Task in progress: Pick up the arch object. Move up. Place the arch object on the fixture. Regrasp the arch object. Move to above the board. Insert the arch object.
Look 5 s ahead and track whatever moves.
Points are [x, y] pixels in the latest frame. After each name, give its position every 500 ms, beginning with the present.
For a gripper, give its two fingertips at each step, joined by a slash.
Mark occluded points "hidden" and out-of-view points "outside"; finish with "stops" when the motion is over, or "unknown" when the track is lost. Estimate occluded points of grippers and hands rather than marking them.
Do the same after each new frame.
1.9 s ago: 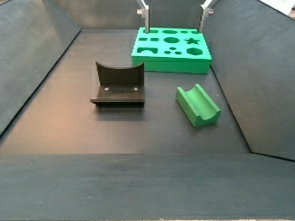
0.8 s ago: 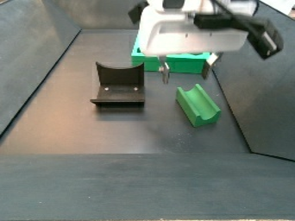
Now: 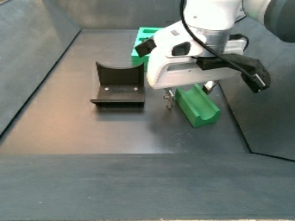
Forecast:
green arch block: [198, 105] [197, 105] [197, 104] [197, 99] [200, 88] [206, 68] [208, 48] [195, 41] [176, 38] [156, 39] [137, 30]
gripper: [171, 105]/[200, 100] [180, 103]/[192, 100] [179, 102]/[192, 100] [179, 97]/[192, 95] [181, 85]/[195, 83] [183, 69]/[198, 68] [188, 47]/[204, 46] [184, 33]/[201, 33] [162, 37]/[180, 38] [146, 39]/[163, 40] [129, 30]/[146, 32]

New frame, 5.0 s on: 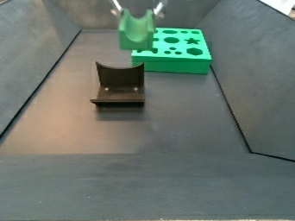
green arch block: [137, 30] [119, 27] [117, 28] [118, 46] [118, 64] [118, 78] stops
gripper: [129, 30]/[146, 32] [112, 22]/[130, 23] [109, 20]/[126, 21] [111, 42]/[127, 42] [111, 69]/[126, 69] [111, 70]/[126, 70] [100, 63]/[133, 62] [95, 36]/[132, 36] [95, 10]/[133, 9] [96, 6]/[134, 4] [96, 9]/[135, 5]

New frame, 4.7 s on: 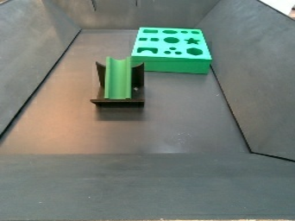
green arch block: [118, 79] [118, 79] [118, 79] [118, 79] [118, 79] [118, 79] [118, 79] [118, 79] [119, 78] [118, 74] [112, 54]
gripper: [96, 8]/[134, 5] [96, 10]/[135, 6] [97, 9]/[137, 6] [97, 7]/[138, 6] [96, 6]/[138, 4] [98, 15]/[139, 13] [103, 45]/[140, 43] [105, 67]/[139, 64] [105, 76]/[138, 73] [113, 72]/[128, 71] [105, 50]/[121, 49]

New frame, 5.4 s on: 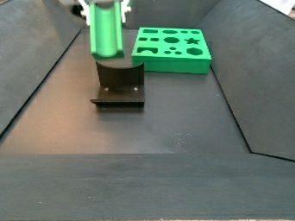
green arch block: [106, 31] [101, 6] [118, 1] hidden hidden hidden [152, 2] [151, 11] [149, 24] [149, 36] [148, 47]
gripper: [100, 28]/[118, 27] outside outside outside outside outside outside [143, 4]/[157, 4] [140, 22]/[153, 23] [141, 33]/[153, 34] [141, 43]/[153, 44]

